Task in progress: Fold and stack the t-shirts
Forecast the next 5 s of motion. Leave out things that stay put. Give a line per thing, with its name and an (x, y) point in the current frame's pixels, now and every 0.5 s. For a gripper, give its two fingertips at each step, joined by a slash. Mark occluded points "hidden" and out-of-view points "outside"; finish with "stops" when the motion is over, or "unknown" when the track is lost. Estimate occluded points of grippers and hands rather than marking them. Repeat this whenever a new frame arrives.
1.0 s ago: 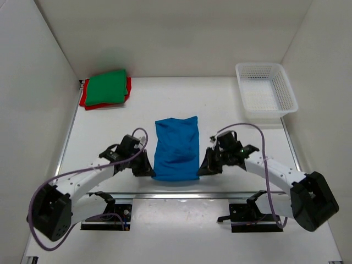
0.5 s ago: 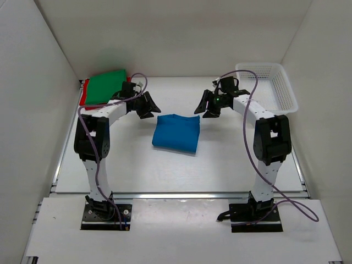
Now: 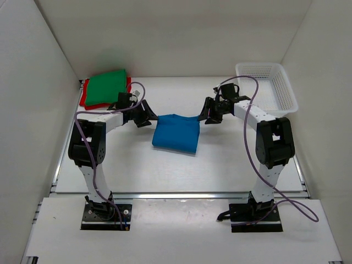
blue t-shirt: (177, 133) (177, 133) (177, 133) (176, 134) (176, 134) (176, 134) (176, 134) (159, 119) (130, 90) (115, 80) (107, 79)
robot's left gripper: (152, 123)/(158, 119) (150, 125)/(157, 121) (159, 126)/(165, 123) (162, 143)/(169, 138) (152, 129)/(160, 124) (154, 133)/(163, 132) (164, 133)/(164, 133) (145, 98)/(145, 98) (122, 80)/(123, 80) (105, 71)/(105, 71) (91, 70)/(91, 70)
robot's right gripper: (198, 120)/(205, 123) (198, 130)/(203, 132) (182, 132)/(183, 132) (182, 147)/(183, 148) (183, 145)/(184, 145) (183, 144)/(184, 144) (185, 132)/(186, 132) (194, 118)/(194, 119) (192, 122)/(193, 122) (188, 126)/(189, 127) (186, 129)/(187, 129)

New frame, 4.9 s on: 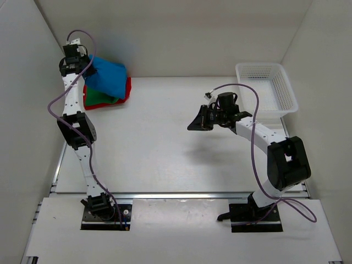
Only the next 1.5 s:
blue t-shirt: (107, 77) (107, 86) stops
robot's left gripper: (94, 70)/(94, 70) (73, 81)/(86, 72) (130, 110)/(145, 107) unknown
robot's right gripper: (187, 128)/(188, 128) (186, 133)/(187, 133) (207, 144)/(208, 145) unknown

